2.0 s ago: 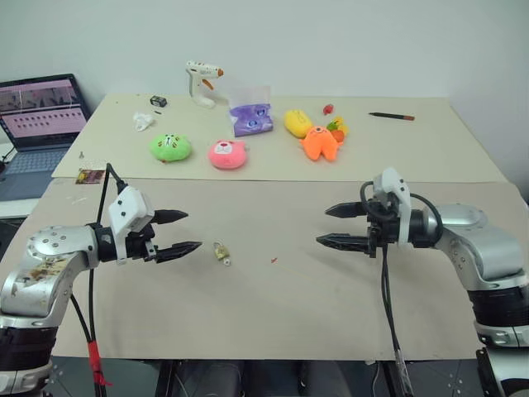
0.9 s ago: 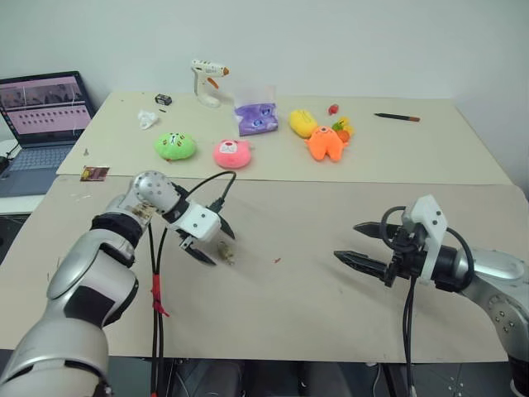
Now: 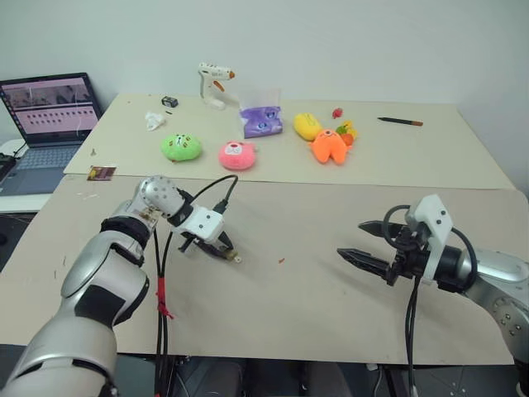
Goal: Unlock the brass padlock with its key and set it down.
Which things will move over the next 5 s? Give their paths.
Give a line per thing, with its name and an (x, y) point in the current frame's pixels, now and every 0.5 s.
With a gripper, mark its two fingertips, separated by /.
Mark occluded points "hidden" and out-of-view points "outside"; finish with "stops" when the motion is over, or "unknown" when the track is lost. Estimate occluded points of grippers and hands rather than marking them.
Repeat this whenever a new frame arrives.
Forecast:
brass padlock: (230, 252) (240, 254) (236, 249) (236, 246) (236, 243) (236, 239) (236, 239) (236, 239) (238, 236) (241, 228) (243, 226)
small metal key: (237, 259) (251, 254) (248, 249) (248, 246) (249, 243) (249, 239) (249, 239) (249, 239) (250, 236) (252, 229) (254, 227)
left gripper: (234, 251)/(230, 259) (243, 250)/(242, 260) (234, 241)/(241, 255) (236, 235)/(244, 252) (238, 232)/(247, 249) (240, 228)/(250, 246) (239, 228)/(248, 247) (238, 228)/(246, 247) (236, 222)/(242, 242) (242, 216)/(246, 235) (248, 220)/(251, 231)
right gripper: (358, 226)/(336, 250) (351, 226)/(331, 250) (345, 224)/(326, 249) stops

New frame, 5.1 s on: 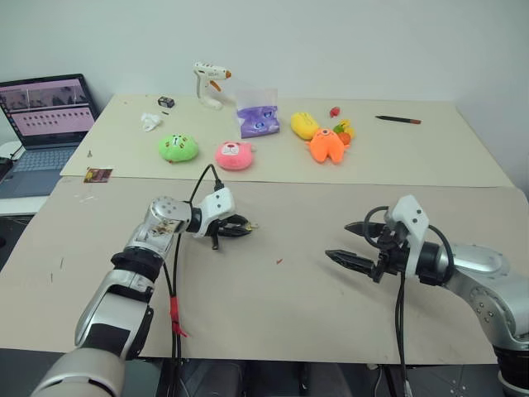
brass padlock: (244, 226) (260, 227) (258, 237) (264, 243) (270, 242) (268, 241) (266, 239) (263, 235) stops
small metal key: (255, 227) (274, 225) (272, 235) (278, 242) (283, 242) (282, 240) (280, 237) (277, 233) stops
left gripper: (249, 222)/(252, 231) (267, 219)/(269, 231) (265, 229)/(266, 238) (272, 236)/(271, 245) (278, 235)/(276, 245) (276, 233)/(274, 243) (274, 231)/(272, 241) (270, 226)/(269, 237) stops
right gripper: (344, 227)/(325, 251) (344, 213)/(326, 230) (310, 245)/(299, 264) (296, 241)/(286, 261) (288, 231)/(280, 243) (288, 236)/(282, 243) (287, 239)/(284, 243) (286, 234)/(282, 240) (284, 230)/(279, 236) (278, 230)/(275, 236) (274, 227)/(274, 232)

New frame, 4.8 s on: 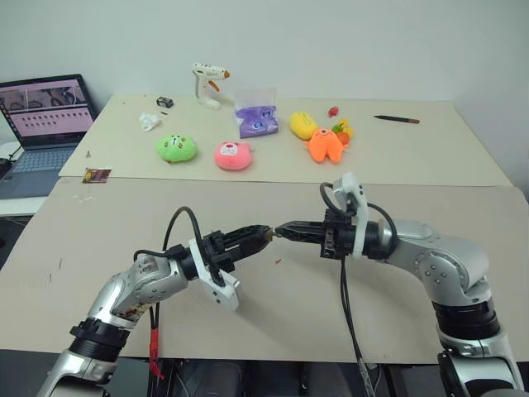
brass padlock: (264, 235) (261, 230) (258, 225) (264, 224) stops
small metal key: (278, 234) (275, 229) (272, 224) (278, 222) (277, 220) (275, 219) (274, 219) hidden hidden hidden hidden
left gripper: (270, 227)/(269, 238) (267, 223)/(267, 233) (264, 218)/(264, 227) (270, 216)/(270, 226) (269, 215)/(269, 226) (267, 214)/(268, 226) (267, 213)/(268, 226) (266, 213)/(266, 226) (266, 214)/(267, 228) (265, 214)/(266, 229) (254, 212)/(259, 229)
right gripper: (275, 229)/(275, 234) (272, 224)/(273, 229) (270, 218)/(271, 223) (280, 221)/(275, 230) (285, 219)/(279, 229) (279, 223)/(272, 232) (270, 218)/(264, 229) (262, 219)/(256, 230) (260, 219)/(257, 227) (260, 219)/(256, 227) (264, 217)/(260, 225)

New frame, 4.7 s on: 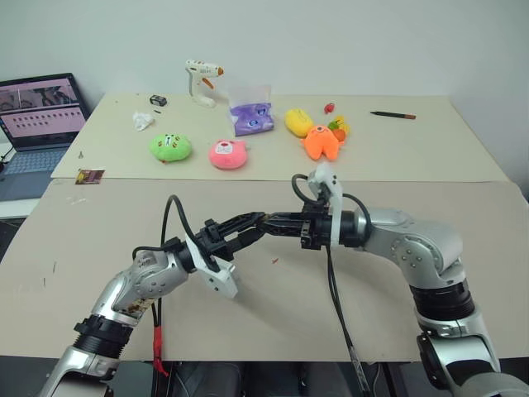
brass padlock: (258, 222) (265, 220) (271, 217) (274, 221) (279, 233) (279, 234) (281, 236) (284, 231) (289, 227) (291, 233) (290, 240)
left gripper: (264, 213)/(266, 229) (247, 212)/(254, 228) (229, 210)/(242, 228) (242, 223)/(251, 232) (266, 238)/(272, 242) (272, 235)/(278, 241) (278, 232)/(282, 236) (281, 231)/(284, 234) (279, 226)/(283, 229) (275, 213)/(278, 216) (260, 200)/(265, 206)
right gripper: (260, 218)/(256, 227) (266, 217)/(263, 224) (273, 215)/(270, 222) (276, 220)/(273, 227) (281, 232)/(277, 239) (281, 232)/(278, 240) (283, 235)/(281, 241) (285, 231)/(283, 237) (289, 228)/(287, 235) (292, 234)/(289, 242) (292, 241)/(289, 248)

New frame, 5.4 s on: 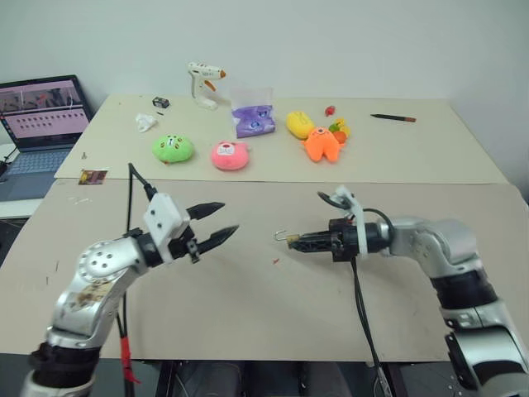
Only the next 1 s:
brass padlock: (288, 239) (276, 253) (290, 251)
left gripper: (226, 204)/(240, 225) (225, 213)/(248, 253) (241, 220)/(264, 259)
right gripper: (291, 240)/(288, 246) (279, 252)/(278, 259) (337, 239)/(334, 245)

